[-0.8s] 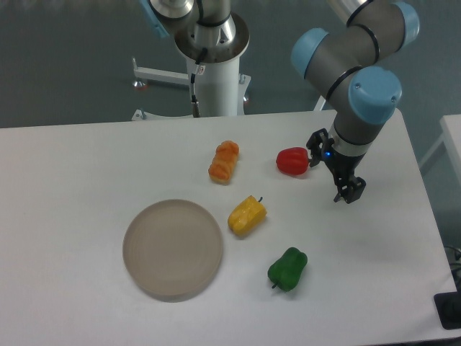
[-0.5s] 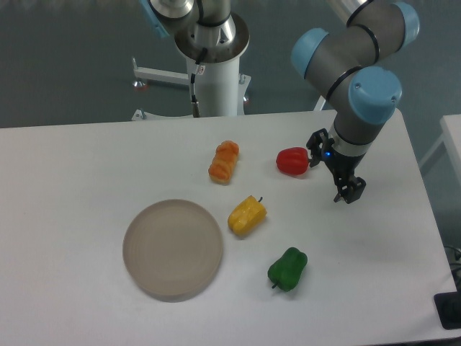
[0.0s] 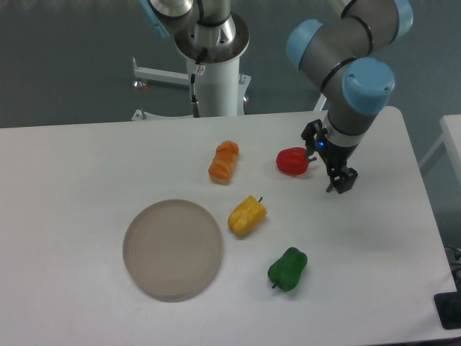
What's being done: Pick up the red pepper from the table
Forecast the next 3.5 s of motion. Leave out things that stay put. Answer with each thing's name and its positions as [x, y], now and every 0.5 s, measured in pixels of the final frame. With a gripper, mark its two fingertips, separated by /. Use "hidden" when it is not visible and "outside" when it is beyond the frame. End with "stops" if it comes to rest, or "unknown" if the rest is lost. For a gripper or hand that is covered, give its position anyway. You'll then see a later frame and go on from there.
red pepper: [292, 161] [292, 161] [292, 161] [292, 161] [304, 164] [318, 171] [321, 188] [317, 190]
gripper: [335, 192]/[313, 160] [309, 175]/[300, 142] [297, 171]/[292, 139] [300, 174]/[294, 144] [302, 170]/[299, 156] [328, 175]/[321, 163] [330, 195]/[319, 182] [327, 195]/[317, 182]

